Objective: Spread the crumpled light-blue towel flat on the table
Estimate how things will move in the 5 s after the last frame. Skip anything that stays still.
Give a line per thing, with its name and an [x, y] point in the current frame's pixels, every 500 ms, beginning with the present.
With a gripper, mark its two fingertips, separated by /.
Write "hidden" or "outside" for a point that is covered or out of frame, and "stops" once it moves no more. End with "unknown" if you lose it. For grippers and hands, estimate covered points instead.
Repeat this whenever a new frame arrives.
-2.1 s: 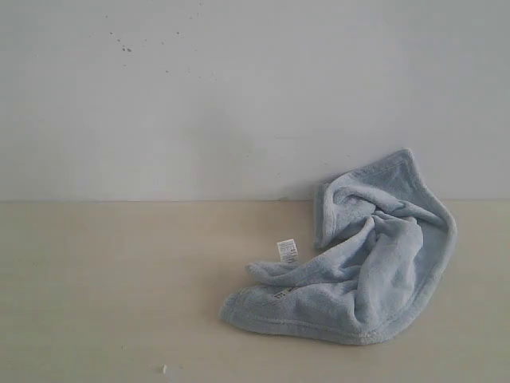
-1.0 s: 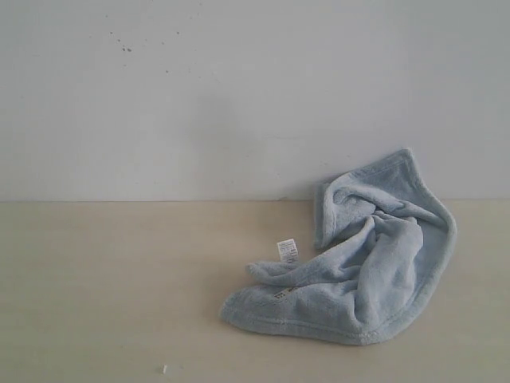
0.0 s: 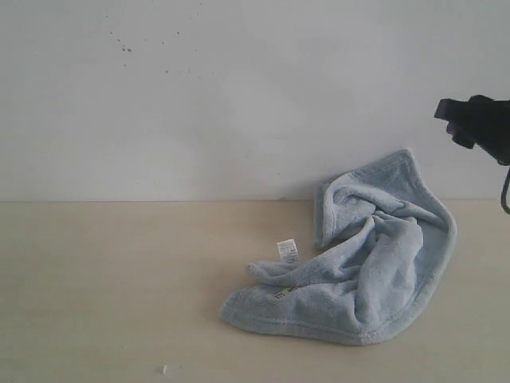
light-blue towel: [362, 262] [362, 262] [362, 262] [362, 262] [362, 262] [362, 262] [362, 262] [362, 262] [361, 264] [363, 286] [371, 315]
robot's right gripper: [449, 127]/[494, 141] [425, 172]/[462, 188] [400, 165]/[432, 179] [385, 170]/[414, 182] [391, 169]/[407, 176] [389, 187]/[389, 187] [392, 198]/[392, 198] [395, 258]/[395, 258] [374, 274]/[374, 274] [386, 350]/[387, 350] [319, 367]/[319, 367]

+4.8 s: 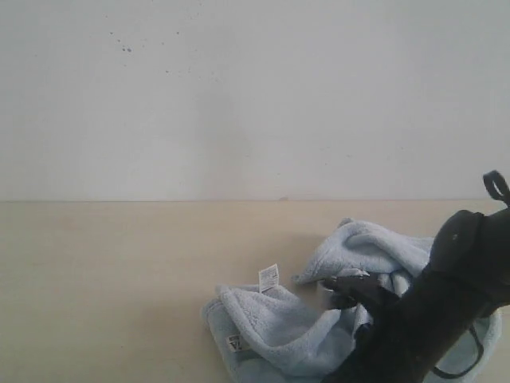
light-blue towel: [371, 315] [371, 315] [371, 315] [371, 315] [371, 315] [377, 314] [389, 312] [396, 312] stops
robot's right gripper: outside [393, 231]/[393, 231] [418, 224]/[447, 227] [418, 216]/[446, 218] [427, 246]/[456, 245] [453, 257]/[456, 257] outside outside [414, 253]/[444, 258] [351, 256]/[380, 257] [432, 231]/[463, 234]

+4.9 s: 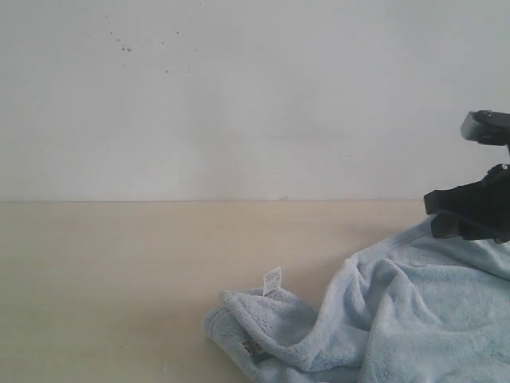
robot's left gripper: outside outside outside [140, 248]/[173, 236] [207, 283]/[236, 274] [208, 307]/[236, 297] [230, 295]/[259, 289] [232, 302]/[255, 297] [233, 301]/[252, 297] [236, 305]/[258, 302] [228, 305]/[260, 300]
robot's right gripper: [431, 229]/[461, 232] [427, 232]/[457, 237] [431, 220]/[462, 224] [437, 207]/[468, 210] [442, 198]/[473, 200] stops

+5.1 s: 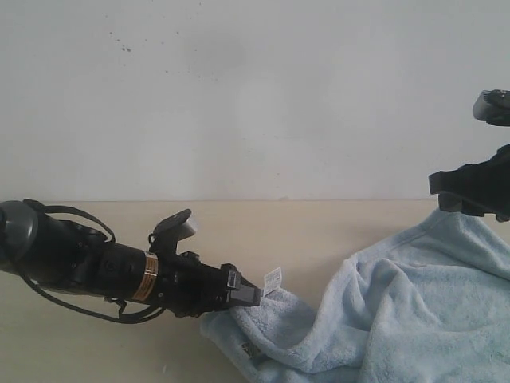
light-blue towel: [396, 312] [396, 312] [396, 312] [396, 312] [396, 312] [396, 312] [396, 312] [396, 312] [396, 312] [396, 312] [377, 311]
robot's left gripper: [228, 304]/[260, 299] [220, 285]/[251, 279] [218, 252]/[248, 249] [214, 264]/[240, 260] [208, 270]/[240, 263] [217, 288]/[250, 284] [215, 300]/[248, 295] [217, 298]/[247, 292] [222, 304]/[253, 298] [234, 301]/[247, 299] [229, 233]/[236, 232]

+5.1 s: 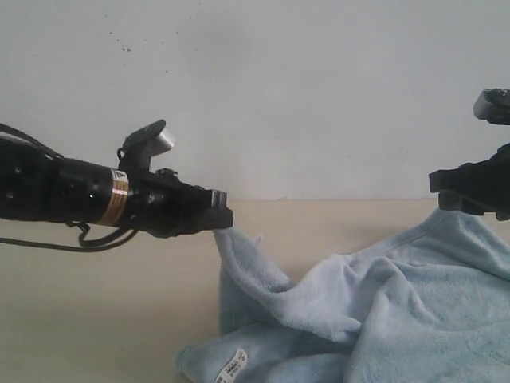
light-blue towel: [372, 311] [324, 304] [292, 310] [315, 321] [316, 322] [316, 322] [316, 322] [316, 321] [315, 321] stops
robot's left gripper: [225, 220]/[232, 219] [121, 191]/[129, 188] [65, 187]/[72, 183] [58, 166]/[66, 162] [98, 256]/[107, 248] [95, 305]/[105, 297] [96, 317]/[106, 309] [90, 312]/[101, 306] [106, 336]/[118, 330] [145, 324]/[157, 319] [168, 233]/[178, 229]
robot's right gripper: [440, 199]/[472, 202] [475, 194]/[508, 198] [474, 200]/[507, 204] [452, 212]/[481, 214] [457, 209]/[457, 209] [480, 283]/[481, 283] [499, 348]/[500, 348] [499, 346]/[500, 346] [498, 342]/[499, 342] [498, 337]/[498, 337] [496, 338]/[496, 338]

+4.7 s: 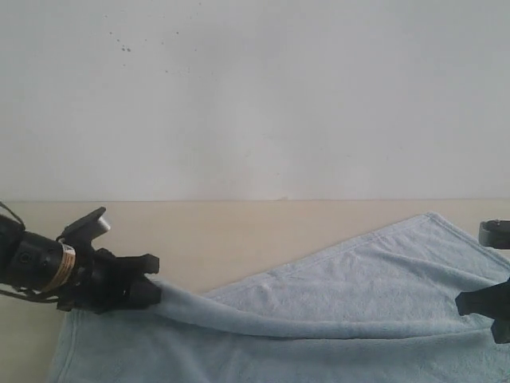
light-blue towel: [313, 319] [311, 319] [308, 319] [307, 318] [307, 318] [307, 318] [307, 318] [307, 318] [308, 318] [308, 318] [297, 321]
robot's left gripper: [150, 304]/[162, 300] [176, 188]/[185, 184] [147, 242]/[158, 238] [130, 275]/[142, 272] [136, 306]/[153, 303] [63, 309]/[91, 304] outside outside outside outside outside
robot's right gripper: [496, 336]/[496, 336] [497, 334]/[497, 334] [495, 303]/[495, 303] [463, 249]/[464, 249] [453, 275]/[453, 275] [465, 265]/[466, 265] [460, 249]/[460, 249] [457, 245]/[457, 245] stops

